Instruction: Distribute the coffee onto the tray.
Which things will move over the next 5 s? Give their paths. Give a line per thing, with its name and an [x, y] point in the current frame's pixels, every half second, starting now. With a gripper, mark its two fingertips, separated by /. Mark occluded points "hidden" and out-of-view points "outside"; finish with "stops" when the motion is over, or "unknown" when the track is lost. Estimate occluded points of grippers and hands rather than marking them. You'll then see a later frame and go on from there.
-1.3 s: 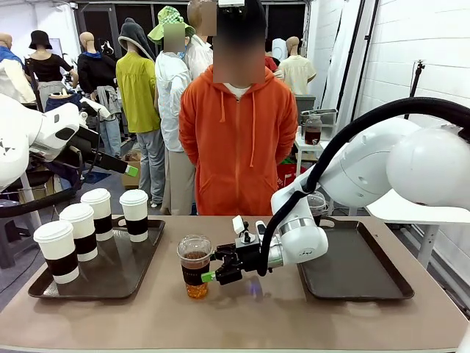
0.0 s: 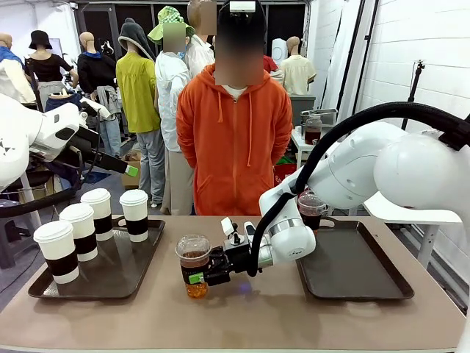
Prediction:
clear plastic cup of amber drink with black sleeve: [195, 266] [225, 253] [255, 240] [289, 233] [312, 233] [322, 232] [324, 240] [325, 243] stops
robot's right gripper: [190, 265]/[190, 278] [195, 261]/[197, 273] [239, 243]/[242, 254] [284, 236]/[287, 246] [304, 234]/[308, 244] [315, 235]/[319, 244] [318, 244]/[322, 254] [317, 244]/[320, 254] [318, 244]/[322, 255] [325, 247]/[329, 258] [337, 256]/[340, 267]

